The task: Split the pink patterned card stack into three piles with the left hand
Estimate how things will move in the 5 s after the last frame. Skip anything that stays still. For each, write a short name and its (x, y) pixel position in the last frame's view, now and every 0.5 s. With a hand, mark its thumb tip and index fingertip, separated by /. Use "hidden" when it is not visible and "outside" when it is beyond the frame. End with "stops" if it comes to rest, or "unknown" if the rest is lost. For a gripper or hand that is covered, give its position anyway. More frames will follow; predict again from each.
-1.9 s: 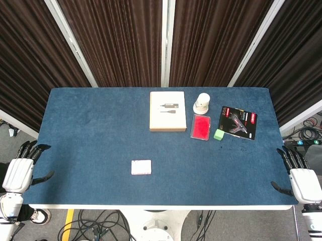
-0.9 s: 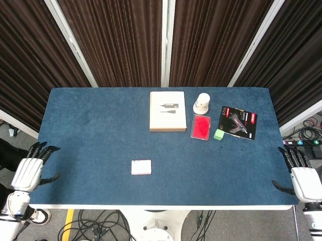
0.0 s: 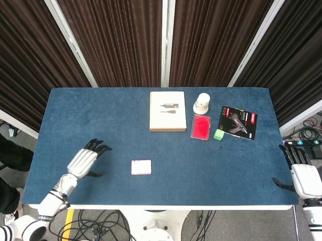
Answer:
left robot hand: (104, 173)/(112, 150) (122, 176)/(130, 153) (134, 178)/(141, 155) (138, 178)/(145, 155) (139, 176)/(145, 154) (139, 174)/(144, 152) (140, 174)/(145, 153) stops
right robot hand: (273, 178)/(279, 145) (276, 176)/(283, 143) (278, 176)/(286, 143) (279, 176)/(289, 143) (281, 176)/(291, 144) stops

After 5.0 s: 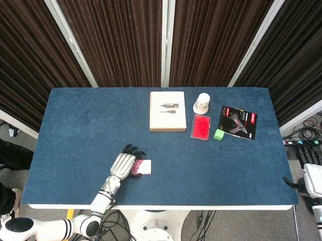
pink patterned card packet: (141, 167) (141, 167) (141, 167) (141, 166) (138, 162) (127, 150) (117, 147) stops
left robot hand: (142, 174)/(146, 155) (142, 173)/(146, 155) (142, 173)/(146, 155) (142, 173)/(146, 154) (138, 169)/(141, 150) (127, 159)/(130, 138) (118, 155)/(120, 136) (120, 157)/(123, 138) (128, 164)/(133, 142) (138, 172)/(143, 151) (139, 174)/(144, 154)

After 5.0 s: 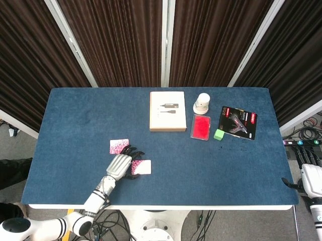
left robot hand: (139, 174)/(144, 154) (141, 175)/(146, 154) (140, 174)/(145, 154) (140, 174)/(145, 154) (140, 174)/(144, 154) (140, 174)/(144, 156) (140, 174)/(142, 160) (140, 174)/(140, 163) (139, 174)/(137, 168) stops

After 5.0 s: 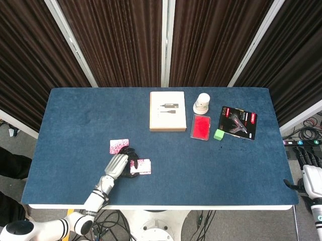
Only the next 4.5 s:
pink patterned card packet: (140, 166) (141, 160) (145, 154) (149, 152) stops
left robot hand: (139, 173)/(136, 169) (140, 167)/(137, 163) (144, 162)/(141, 157) (148, 160)/(145, 154) (149, 159)/(149, 147) (148, 158)/(150, 145) (143, 155)/(145, 140) (116, 151)/(118, 133) (76, 153)/(76, 133) (51, 161)/(49, 142)
right robot hand: (283, 179)/(293, 147) (284, 179)/(294, 147) (285, 179)/(295, 147) (286, 179)/(296, 147) (288, 179)/(298, 148) (287, 179)/(298, 147) (287, 178)/(297, 146) (282, 178)/(291, 146) (274, 179)/(280, 147) (268, 182)/(272, 149)

